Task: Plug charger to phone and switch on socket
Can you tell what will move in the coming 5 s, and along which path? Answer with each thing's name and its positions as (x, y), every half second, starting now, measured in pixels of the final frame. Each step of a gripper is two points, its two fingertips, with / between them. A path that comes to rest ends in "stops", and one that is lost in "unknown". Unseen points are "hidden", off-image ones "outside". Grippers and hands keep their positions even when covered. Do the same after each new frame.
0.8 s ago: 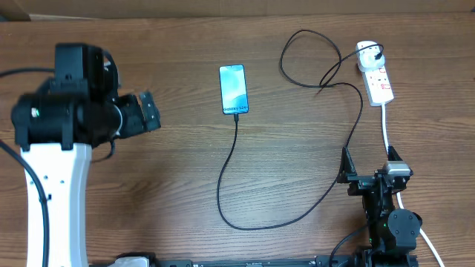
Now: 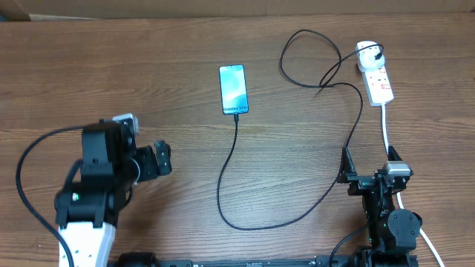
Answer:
robot's left gripper: (128, 159)/(167, 151) (132, 165)/(171, 162) (136, 161)/(175, 165) (133, 148)/(174, 155) (128, 155)/(168, 156) (117, 158)/(157, 155) stops

